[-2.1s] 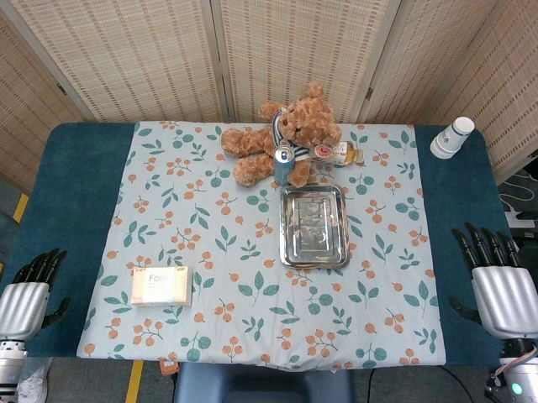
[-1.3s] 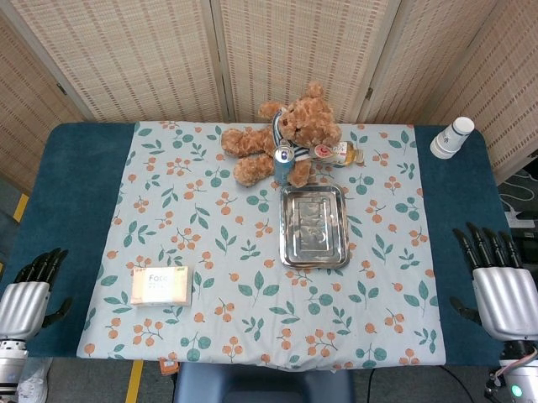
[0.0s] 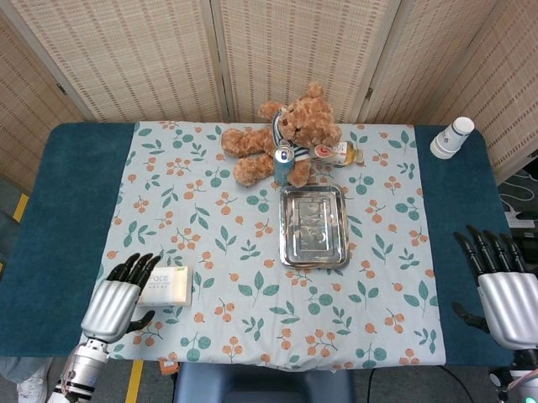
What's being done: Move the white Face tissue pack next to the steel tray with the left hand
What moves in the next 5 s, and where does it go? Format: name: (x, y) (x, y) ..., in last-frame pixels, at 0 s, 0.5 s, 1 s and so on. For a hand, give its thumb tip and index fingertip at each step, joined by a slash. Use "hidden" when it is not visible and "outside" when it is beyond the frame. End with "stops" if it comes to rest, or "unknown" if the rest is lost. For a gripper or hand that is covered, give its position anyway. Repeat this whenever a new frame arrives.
white Face tissue pack: (161, 286) (161, 286) (161, 286) (161, 286) (161, 286) (161, 287) (169, 284) (199, 270) (216, 254) (214, 251) (211, 254)
left robot hand: (153, 311)/(160, 256) (191, 316)/(204, 265) (194, 307)/(207, 259) (188, 302)/(197, 257) (181, 306)/(190, 256) (177, 308)/(186, 259) (182, 302)/(190, 260) (209, 288)/(208, 247) (224, 272)/(207, 234) (222, 266)/(198, 232) (218, 266)/(193, 235)
right robot hand: (454, 303)/(455, 233) (453, 302)/(456, 231) (454, 299)/(458, 228) (454, 299)/(458, 228) (453, 299)/(456, 228) (447, 298)/(451, 228) stops

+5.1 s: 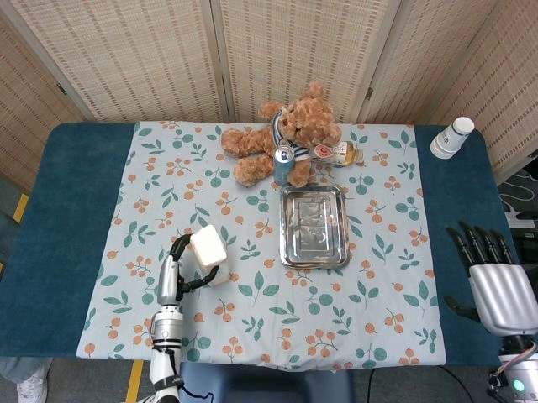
white Face tissue pack: (210, 255) (207, 259) (200, 262) stops
left robot hand: (218, 266)/(192, 235) (214, 269)/(189, 239) (207, 276)/(179, 247) (212, 283)/(188, 239) (208, 285)/(183, 235) (207, 279)/(180, 226) (213, 273)/(191, 215) (216, 272)/(204, 210) (216, 280)/(213, 219) (218, 286)/(218, 226) (216, 286)/(214, 229)

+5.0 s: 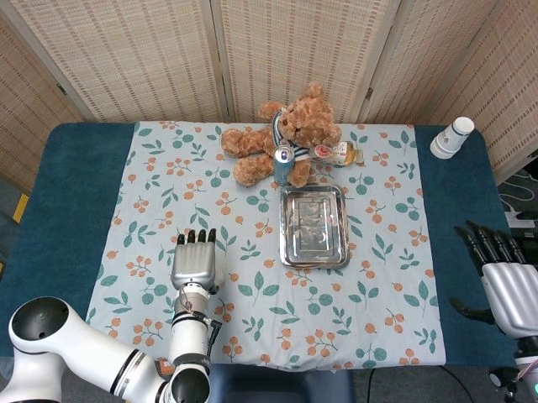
white Face tissue pack: (201, 262) (201, 262) (201, 262) (201, 262) (202, 262) (224, 249) (238, 235) (240, 238) (239, 246) (237, 247) (234, 250)
left robot hand: (216, 286)/(214, 229) (215, 284)/(211, 228) (212, 283)/(207, 227) (208, 280)/(201, 224) (209, 278)/(202, 230) (225, 264)/(217, 224) (233, 254)/(223, 216) (231, 258)/(222, 222) (229, 264)/(220, 230) (226, 265)/(214, 226) (227, 269)/(210, 220)
right robot hand: (451, 300)/(455, 227) (450, 301)/(451, 230) (448, 305)/(448, 233) (447, 306)/(446, 233) (448, 306)/(447, 233) (448, 305)/(448, 233) (447, 304)/(447, 233) (445, 304)/(443, 235) stops

